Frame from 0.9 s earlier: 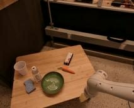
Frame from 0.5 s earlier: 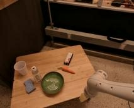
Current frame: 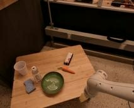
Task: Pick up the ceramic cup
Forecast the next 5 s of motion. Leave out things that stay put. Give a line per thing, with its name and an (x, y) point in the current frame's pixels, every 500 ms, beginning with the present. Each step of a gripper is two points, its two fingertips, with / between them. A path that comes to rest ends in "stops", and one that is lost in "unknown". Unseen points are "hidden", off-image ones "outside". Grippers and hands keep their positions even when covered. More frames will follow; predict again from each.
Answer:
robot's right gripper: (91, 94)/(80, 100) (91, 94)/(80, 100) (91, 94)/(80, 100) (90, 87)/(78, 94) (81, 72)/(69, 81) (67, 59)/(55, 68) (51, 49)/(40, 58) (38, 47)/(27, 54) (32, 50)/(21, 56) (32, 55)/(23, 61) (29, 58)/(20, 64)

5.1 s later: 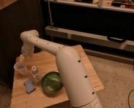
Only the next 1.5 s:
robot's right gripper: (29, 59)/(19, 65) (31, 61)/(22, 68) (27, 66)/(25, 67) (23, 66)/(22, 67)

